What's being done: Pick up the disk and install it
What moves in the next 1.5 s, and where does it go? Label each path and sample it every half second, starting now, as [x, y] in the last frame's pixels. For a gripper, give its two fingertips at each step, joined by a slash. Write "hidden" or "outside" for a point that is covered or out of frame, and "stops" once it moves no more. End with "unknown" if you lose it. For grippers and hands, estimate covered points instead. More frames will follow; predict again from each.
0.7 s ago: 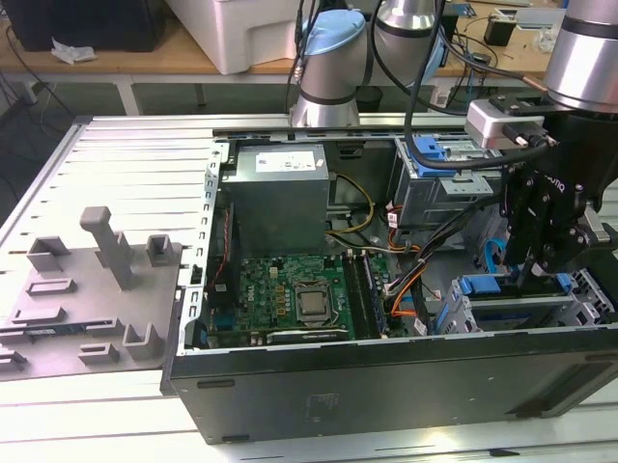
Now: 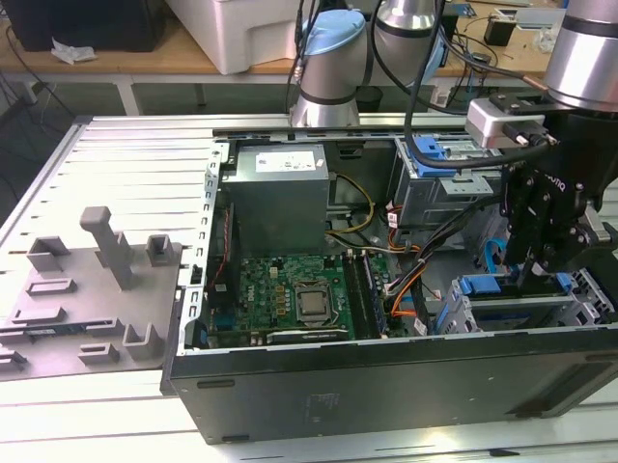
gripper: [515, 259]/[531, 281] [513, 249]/[529, 270] [511, 252]/[523, 267] [514, 257]/[514, 258]

